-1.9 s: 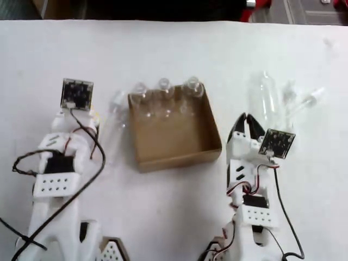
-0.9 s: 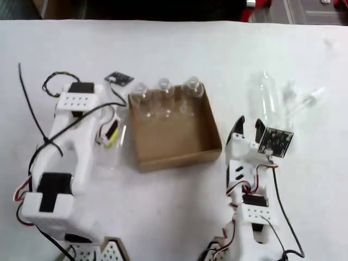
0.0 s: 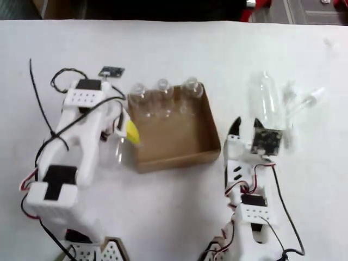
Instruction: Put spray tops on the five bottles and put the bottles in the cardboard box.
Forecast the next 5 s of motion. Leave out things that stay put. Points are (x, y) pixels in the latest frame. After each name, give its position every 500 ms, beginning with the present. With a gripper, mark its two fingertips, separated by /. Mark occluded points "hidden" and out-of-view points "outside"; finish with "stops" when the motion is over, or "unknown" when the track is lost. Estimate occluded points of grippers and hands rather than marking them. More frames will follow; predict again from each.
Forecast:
clear plastic bottle: (141, 102) (141, 102) (141, 102) (141, 102) (141, 102) (141, 102) (141, 102) (146, 103) stops
clear plastic bottle: (163, 99) (164, 101) (164, 101) (164, 101) (164, 101) (164, 101) (164, 101) (168, 102) (170, 102) stops
clear plastic bottle: (190, 97) (191, 101) (191, 103) (191, 103) (191, 103) (191, 103) (191, 103) (195, 103) (198, 104) stops
left gripper: (104, 140)/(138, 145) (104, 141)/(134, 146) (91, 134)/(124, 140) (91, 134)/(122, 138) (90, 138)/(120, 142) (89, 118)/(119, 122) (96, 109)/(122, 112) (106, 116)/(129, 118) (108, 117)/(131, 119) (109, 118)/(127, 120) (109, 118)/(124, 120)

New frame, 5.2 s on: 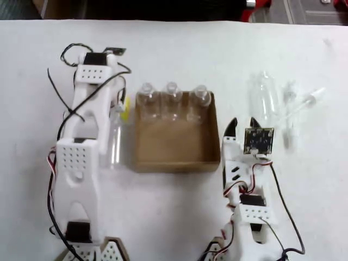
left gripper: (109, 118)/(124, 120) (109, 118)/(124, 120) (110, 121)/(124, 123) (110, 123)/(125, 125) (110, 121)/(120, 122) (109, 113)/(129, 115) (110, 114)/(126, 116) (112, 116)/(129, 119) (112, 116)/(125, 119) (112, 116)/(125, 119) (113, 117)/(128, 119)

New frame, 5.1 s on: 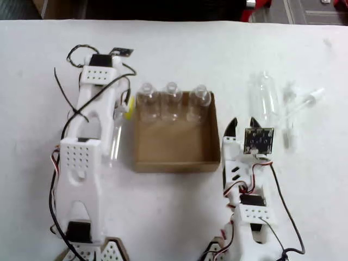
clear plastic bottle: (111, 134) (110, 133) (108, 122) (105, 111) (105, 109) (105, 109) (106, 110) (105, 115) (119, 113) (147, 129) (148, 131)
left gripper: (113, 117)/(128, 120) (113, 117)/(124, 119) (108, 96)/(121, 97) (102, 74)/(120, 74) (102, 75)/(120, 76) (103, 81)/(121, 85) (104, 87)/(121, 93) (105, 92)/(120, 99) (116, 90)/(130, 94) (141, 109)/(154, 114) (142, 111)/(156, 116)

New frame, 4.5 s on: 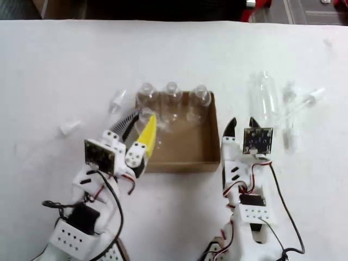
clear plastic bottle: (147, 129) (148, 131) (150, 135) (152, 139) (153, 144) stops
left gripper: (141, 109)/(154, 114) (142, 111)/(156, 116) (143, 113)/(158, 119) (144, 117)/(161, 123) (146, 120)/(165, 126) (130, 115)/(152, 120) (111, 109)/(136, 112) (84, 111)/(108, 108) (52, 118)/(72, 108) (57, 119)/(77, 110) (58, 120)/(78, 111)

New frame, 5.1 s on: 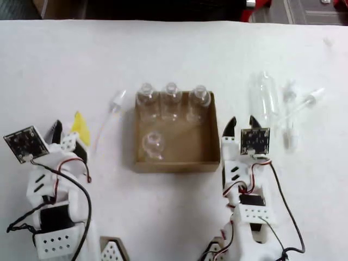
left gripper: (58, 120)/(78, 111) (60, 120)/(80, 111) (63, 120)/(82, 112) (65, 120)/(84, 113) (81, 118)/(103, 116) (84, 120)/(105, 119) (84, 122)/(104, 121) (74, 119)/(95, 116) (74, 117)/(94, 114) (76, 116)/(97, 113) (80, 117)/(100, 114)
right gripper: (235, 116)/(251, 115) (235, 116)/(247, 115) (235, 116)/(243, 116) (235, 116)/(239, 116) (235, 116)/(239, 116) (236, 116)/(239, 116) (237, 116)/(240, 116) (239, 117)/(243, 117) (242, 117)/(246, 117) (245, 116)/(249, 117) (248, 116)/(251, 116)

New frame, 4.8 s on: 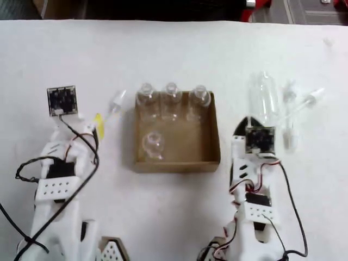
left gripper: (77, 116)/(98, 113) (84, 118)/(102, 116) (91, 120)/(105, 120) (95, 121)/(107, 122) (95, 120)/(107, 121) stops
right gripper: (247, 116)/(251, 116) (249, 116)/(252, 116) (251, 116)/(254, 116) (252, 115)/(255, 116) (256, 111)/(259, 111) (271, 88)/(275, 90) (286, 73)/(291, 75) (281, 68)/(288, 69) (268, 72)/(276, 74) (260, 80)/(269, 82) (259, 87)/(273, 86)

